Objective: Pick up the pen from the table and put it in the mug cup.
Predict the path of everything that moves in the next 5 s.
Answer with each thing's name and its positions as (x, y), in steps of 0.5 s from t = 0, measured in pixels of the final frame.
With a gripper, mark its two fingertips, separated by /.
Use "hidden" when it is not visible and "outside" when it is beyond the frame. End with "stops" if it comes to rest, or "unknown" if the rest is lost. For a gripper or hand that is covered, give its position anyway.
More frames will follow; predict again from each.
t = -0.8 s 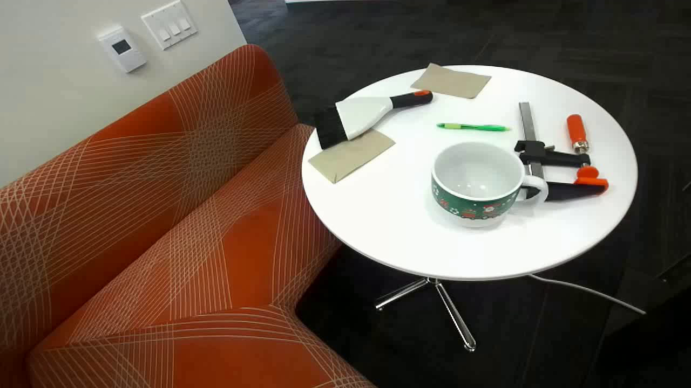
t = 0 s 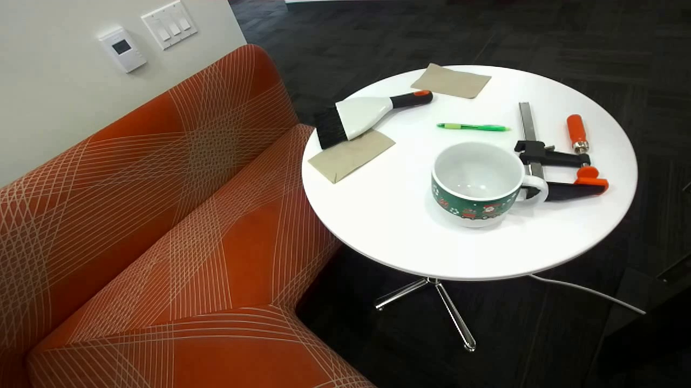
gripper: outside outside outside outside outside outside outside/(539, 17) (500, 41)/(496, 68) (482, 70)/(478, 95) (471, 91)/(467, 115) (467, 104)/(462, 127)

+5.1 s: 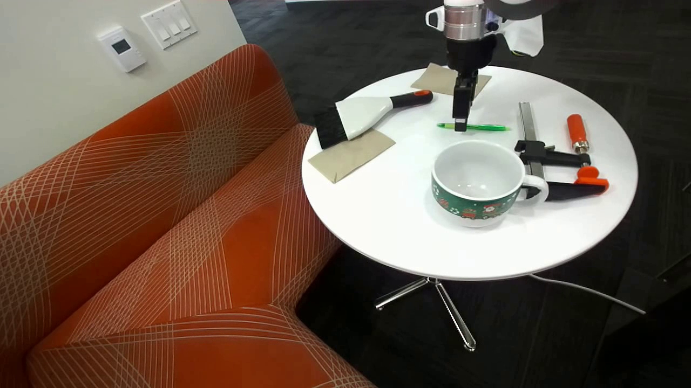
green pen: (473, 127) (473, 124) (468, 106) (464, 87) (457, 82) (453, 96) (480, 108) (490, 127) (484, 132) (480, 144) (468, 158)
gripper: (467, 106)/(462, 130) (463, 116)/(460, 127) (459, 119)/(458, 122) (449, 88)/(448, 91) (438, 83)/(440, 87) (435, 99)/(441, 101) (468, 113)/(477, 114) (480, 132)/(490, 132) (471, 137)/(480, 138) (470, 148)/(479, 149) (459, 160)/(468, 161)

